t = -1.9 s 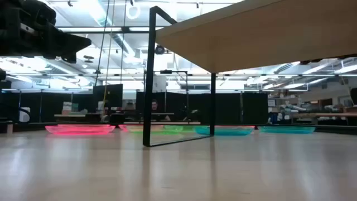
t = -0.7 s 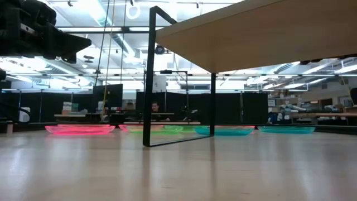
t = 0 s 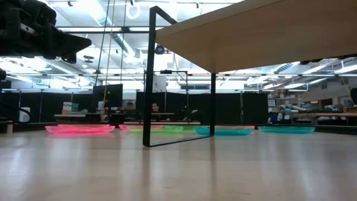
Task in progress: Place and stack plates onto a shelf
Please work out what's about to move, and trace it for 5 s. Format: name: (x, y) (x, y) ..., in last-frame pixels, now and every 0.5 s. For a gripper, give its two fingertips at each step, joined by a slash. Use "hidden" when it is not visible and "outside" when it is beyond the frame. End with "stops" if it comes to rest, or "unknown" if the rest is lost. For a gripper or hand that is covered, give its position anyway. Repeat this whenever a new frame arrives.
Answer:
robot's right gripper: (270, 49)/(270, 49) (270, 40)/(270, 41) (274, 22)/(275, 29) (276, 10)/(277, 20) (268, 19)/(274, 26) (266, 45)/(274, 50) (266, 77)/(275, 79) (274, 94)/(284, 94) (297, 100)/(309, 100) (326, 119)/(339, 117) (315, 124)/(328, 124)

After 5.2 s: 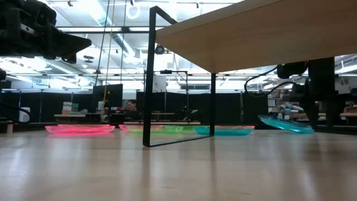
teal translucent plate: (286, 124) (288, 126) (288, 129) (287, 129) (286, 129) (284, 129) (281, 127) (277, 121) (274, 111) (263, 85) hidden
robot's right gripper: (312, 127)/(326, 128) (307, 125)/(320, 126) (308, 122)/(322, 123) (303, 128)/(316, 129) (308, 129)/(316, 130) (308, 128)/(308, 128) (306, 126)/(306, 126) (301, 116)/(301, 116) (297, 105)/(297, 105) (277, 84)/(277, 84) (264, 65)/(264, 65)

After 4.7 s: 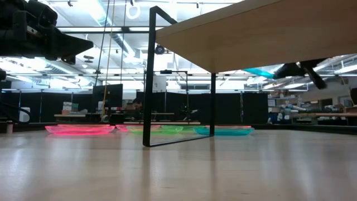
teal translucent plate: (258, 71) hidden hidden hidden hidden (247, 1) (244, 4) (242, 7) (241, 9) hidden hidden
robot's right gripper: (270, 75)/(270, 75) (263, 51)/(263, 51) (270, 13)/(270, 13) (273, 5)/(273, 5) (276, 4)/(276, 4) (273, 24)/(273, 24) (267, 30)/(267, 30) (267, 29)/(267, 31) (267, 27)/(267, 33) (265, 25)/(266, 37) (264, 23)/(264, 41)

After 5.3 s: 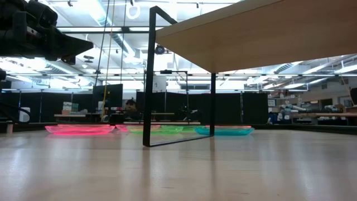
teal translucent plate: (224, 131) (224, 131) (224, 131) (224, 131) (224, 131) (224, 131) (224, 131) (224, 131) (224, 131) (224, 131) (223, 122)
robot's right gripper: (254, 23)/(254, 39) (233, 16)/(234, 32) (232, 40)/(235, 51) (252, 78)/(259, 85) (260, 94)/(269, 101) (250, 107)/(259, 114) (248, 123)/(258, 129) (240, 125)/(250, 131) (244, 128)/(249, 131) stops

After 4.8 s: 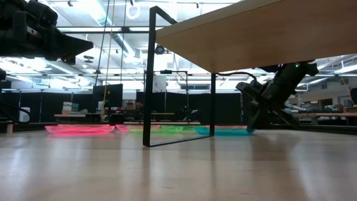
teal translucent plate: (224, 131) (222, 108) (220, 84) (223, 35) (239, 8) hidden hidden hidden hidden hidden hidden
robot's right gripper: (246, 129)/(246, 130) (243, 122)/(243, 122) (238, 90)/(238, 90) (240, 54)/(240, 54) (256, 25)/(256, 25) outside outside outside outside outside outside

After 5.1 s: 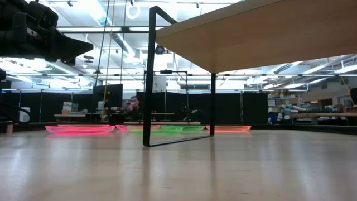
pink translucent plate: (80, 130) (80, 130) (80, 130) (80, 130) (80, 130) (80, 130) (80, 130) (80, 130) (80, 128) (82, 120) (85, 118)
robot's left gripper: (92, 47)/(92, 46) (92, 47)/(92, 46) (92, 46)/(92, 46) (94, 34)/(93, 32) (106, 37)/(105, 31) (122, 69)/(123, 67) (113, 101)/(112, 102) (105, 119)/(101, 121) (104, 127)/(101, 129) (100, 129)/(98, 130) (99, 129)/(99, 129)
robot's right gripper: outside outside outside outside (305, 24)/(301, 34) (276, 21)/(273, 31) (273, 24)/(271, 34) stops

